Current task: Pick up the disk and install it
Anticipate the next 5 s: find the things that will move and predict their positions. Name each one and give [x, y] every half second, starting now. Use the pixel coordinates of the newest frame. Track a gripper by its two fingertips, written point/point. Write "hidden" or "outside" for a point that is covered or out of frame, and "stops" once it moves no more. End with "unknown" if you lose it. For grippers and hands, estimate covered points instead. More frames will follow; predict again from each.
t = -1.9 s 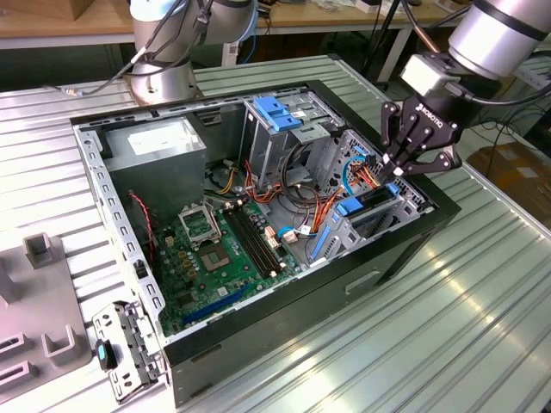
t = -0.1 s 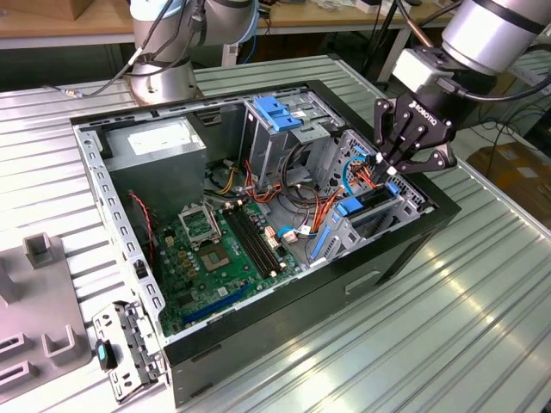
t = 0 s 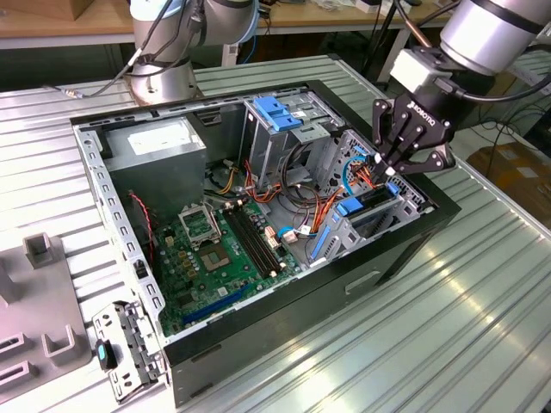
gripper: [378, 178]/[379, 178] [378, 177]/[378, 177] [381, 175]/[381, 175] [383, 169]/[383, 170] [381, 168]/[381, 168] [379, 163]/[380, 163] [376, 157]/[376, 158] [374, 154]/[374, 155] [374, 152]/[374, 152] [371, 150]/[372, 152] [367, 150]/[378, 159]

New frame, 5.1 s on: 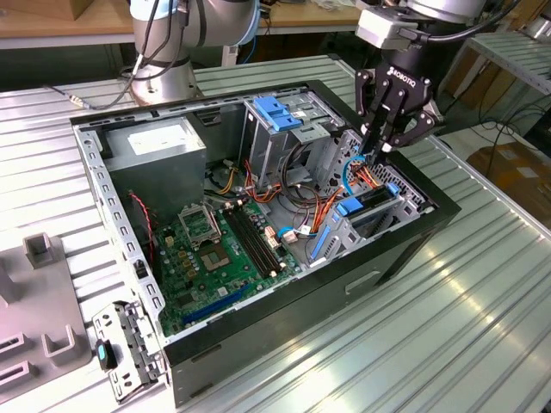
gripper: [367, 151]/[378, 160] [367, 154]/[377, 162] [369, 158]/[376, 163] [371, 161]/[374, 164] [371, 163]/[375, 165] [371, 167]/[374, 170] [374, 176]/[377, 179] [373, 179]/[376, 182] stops

